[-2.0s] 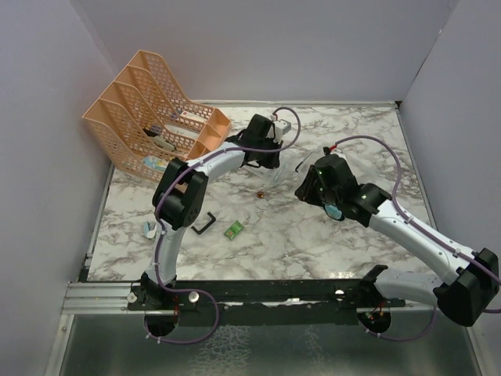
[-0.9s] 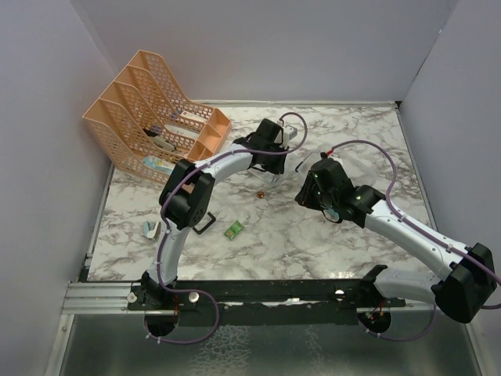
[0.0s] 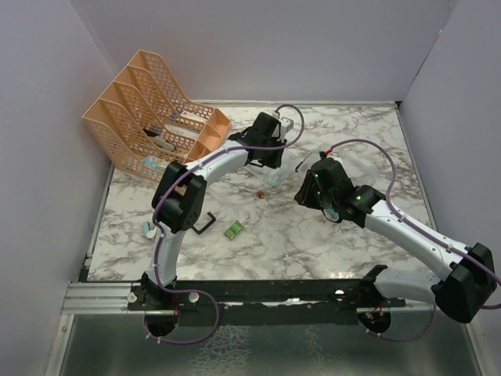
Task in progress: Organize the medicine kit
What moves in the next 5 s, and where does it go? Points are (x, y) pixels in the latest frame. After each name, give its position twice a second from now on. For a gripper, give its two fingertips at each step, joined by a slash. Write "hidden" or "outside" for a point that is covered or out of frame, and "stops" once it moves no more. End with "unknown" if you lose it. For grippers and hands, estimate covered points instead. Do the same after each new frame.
robot's left gripper: (276, 163)/(280, 165) (241, 153)/(257, 158) (191, 169)/(220, 171) (188, 176)/(216, 174) stops
robot's right gripper: (296, 197)/(303, 198) (281, 196)/(299, 196) (257, 188)/(271, 187) (257, 195)/(270, 195) (256, 195)/(266, 194) (256, 194)/(264, 193) (257, 191)/(263, 191) (264, 155)/(270, 156) (276, 142)/(282, 143) (275, 145)/(281, 146) (278, 149)/(283, 150)

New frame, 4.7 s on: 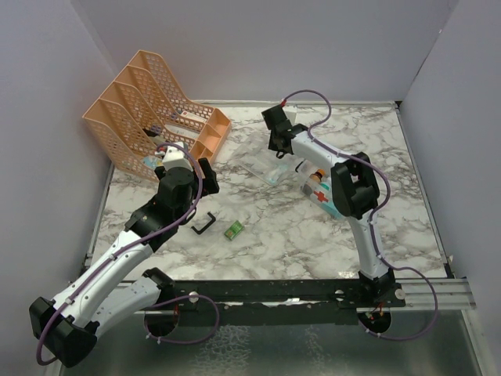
robot's left gripper: (186, 177)/(214, 172) (186, 177)/(214, 172) (186, 177)/(214, 172) (192, 179)/(219, 176) (185, 177)/(213, 173) (171, 175)/(199, 167) (165, 175)/(193, 166) (164, 175)/(192, 166) (164, 175)/(192, 166) (163, 175)/(191, 166) (156, 179)/(182, 167)
robot's right gripper: (276, 146)/(282, 147) (276, 149)/(283, 150) (274, 149)/(284, 150) (275, 144)/(292, 146) (254, 198)/(275, 192) (236, 235)/(255, 221) (228, 241)/(247, 225) (226, 237)/(243, 223) (231, 233)/(245, 224) (238, 206)/(253, 201) (238, 165)/(254, 168)

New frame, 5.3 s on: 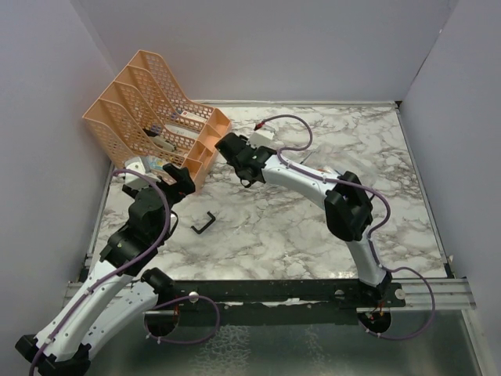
light blue packet: hidden hidden (277, 179) (277, 179) (277, 178) hidden (279, 179) (279, 180) (275, 190) (268, 206) (268, 205)
clear divided tray: (266, 161) (266, 161) (266, 164) (266, 164) (266, 164) (266, 164) (266, 164) (267, 166) (265, 177) (259, 192) (260, 192)
robot's left gripper: (159, 180)/(185, 168) (160, 179)/(187, 168) (161, 179)/(187, 168) (162, 179)/(188, 168) (166, 179)/(192, 169) (171, 179)/(199, 171) stops
robot's right gripper: (238, 158)/(253, 165) (247, 161)/(259, 168) (251, 162)/(263, 170) (250, 160)/(267, 172) (243, 155)/(263, 159) (247, 180)/(264, 173) (245, 175)/(259, 167) (246, 182)/(259, 175) (244, 194)/(256, 189) (237, 201)/(252, 198) (247, 177)/(259, 172)

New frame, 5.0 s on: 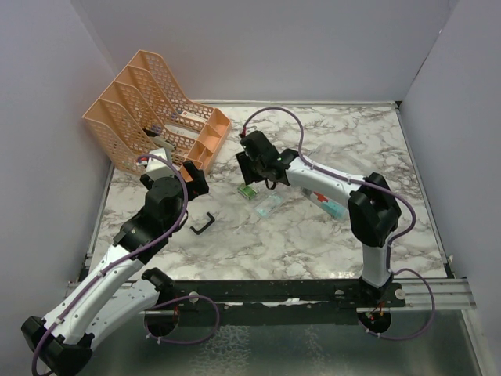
small round red tin: hidden hidden (275, 181) (275, 181) (275, 181) (273, 180) (273, 181) (271, 182) (272, 170) hidden hidden
small green medicine box: (247, 191) (247, 191) (247, 191) (247, 191) (246, 191) (245, 192) (245, 192) (244, 190) (241, 177) (260, 161) (310, 172)
light blue packet: (268, 205) (268, 205) (268, 205) (268, 205) (267, 205) (267, 205) (267, 205) (265, 206) (263, 195) (284, 180) (332, 187)
clear divided tray: (260, 192) (260, 192) (260, 192) (260, 192) (259, 192) (258, 192) (258, 192) (257, 192) (254, 179) (274, 162) (322, 169)
robot's right gripper: (246, 177)/(259, 172) (251, 183)/(259, 177) (254, 183)/(259, 180) (252, 184)/(258, 180) (251, 185)/(259, 180) (249, 185)/(258, 180) (251, 187)/(258, 183) (254, 186)/(256, 184) (249, 172)/(252, 171) (266, 154)/(268, 152) (325, 154)/(328, 152)

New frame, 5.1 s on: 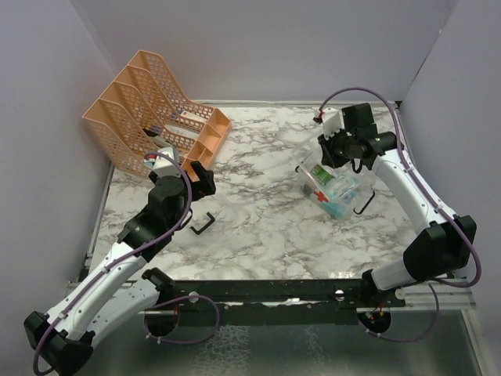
small green medicine box: (321, 175) (329, 181) (337, 184) (336, 184) (331, 185) (320, 186) (294, 191) (282, 195) (281, 195) (281, 195) hidden
light blue packet: (343, 189) (350, 189) (358, 190) (356, 189) (351, 190) (340, 194) (313, 203) (300, 209) (300, 209) (300, 209) hidden
clear divided tray: (333, 172) (337, 175) (342, 176) (340, 177) (336, 177) (327, 180) (303, 187) (293, 190) stops
clear first-aid box with red cross: (336, 184) (336, 184) (336, 184) (335, 184) (333, 183) (324, 185) (301, 192) (291, 195) stops
robot's left gripper: (184, 177)/(211, 171) (193, 177)/(219, 173) (198, 182)/(224, 179) (200, 183)/(226, 180) (199, 182)/(225, 180) (200, 181)/(226, 179) (199, 181)/(225, 178) (199, 181)/(225, 178) (194, 187)/(221, 182) (180, 208)/(205, 197) (162, 203)/(186, 188)
robot's right gripper: (325, 160)/(327, 158) (329, 171)/(331, 168) (337, 171)/(339, 169) (334, 170)/(335, 168) (328, 172)/(330, 170) (320, 174)/(322, 172) (294, 181)/(296, 180) (283, 187)/(293, 182) (276, 182)/(291, 174) (257, 181)/(273, 173) (207, 229)/(227, 214)

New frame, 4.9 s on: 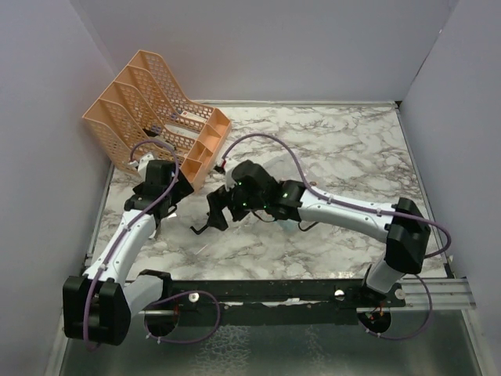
clear lid with black handle: (210, 225) (210, 225) (211, 227) (214, 229) (215, 228) (216, 227) (216, 226) (216, 226) (216, 226) (217, 214) (217, 199)
robot's left gripper: (163, 201)/(186, 186) (165, 208)/(186, 192) (175, 218)/(194, 202) (183, 223)/(201, 208) (183, 226)/(201, 211) (175, 213)/(196, 200) (173, 213)/(194, 201) (173, 213)/(194, 201) (173, 213)/(194, 201) (168, 210)/(190, 198) (156, 178)/(181, 167)
robot's right gripper: (209, 221)/(229, 206) (216, 243)/(239, 231) (218, 239)/(243, 235) (217, 233)/(239, 232) (225, 225)/(243, 225) (226, 223)/(240, 218) (224, 221)/(249, 215) (222, 221)/(242, 219) (224, 222)/(240, 221) (223, 215)/(239, 211) (225, 197)/(240, 191)

